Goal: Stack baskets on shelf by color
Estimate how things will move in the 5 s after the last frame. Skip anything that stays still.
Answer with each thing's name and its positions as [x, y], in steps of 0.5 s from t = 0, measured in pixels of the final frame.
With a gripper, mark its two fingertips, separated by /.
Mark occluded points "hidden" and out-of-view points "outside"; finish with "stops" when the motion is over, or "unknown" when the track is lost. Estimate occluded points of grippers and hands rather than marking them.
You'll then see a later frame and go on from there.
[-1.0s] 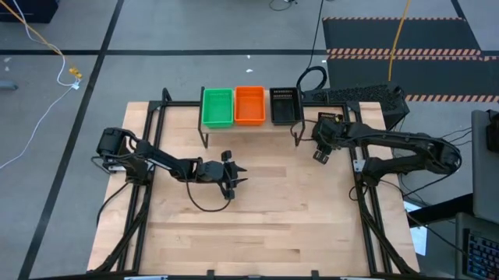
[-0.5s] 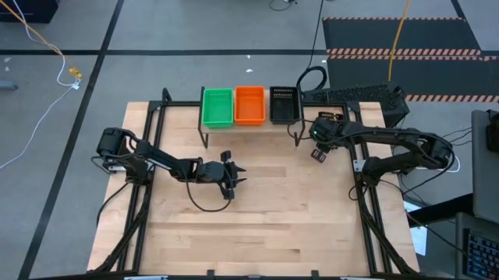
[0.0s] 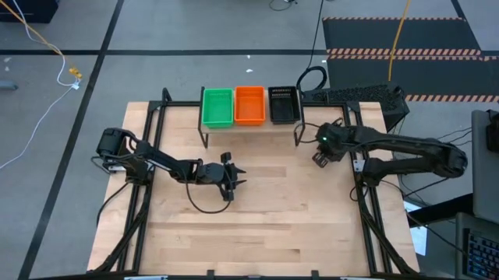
black plastic basket: [333, 142] [331, 111] [313, 108] [296, 105] [285, 104] stops
robot's left gripper: [246, 173]/[246, 180] [246, 172]/[247, 180] [246, 171]/[246, 178] [245, 173]/[245, 181] [245, 173]/[245, 181] [236, 165]/[237, 172] [209, 154]/[211, 160] [196, 154]/[196, 154] [191, 150]/[191, 150] stops
robot's right gripper: [321, 147]/[321, 147] [317, 126]/[317, 126] [284, 106]/[284, 106] [281, 116]/[281, 116] [281, 113]/[284, 105] [284, 119]/[288, 112] [278, 165]/[278, 164] [307, 161]/[307, 161] [317, 166]/[317, 166] stops

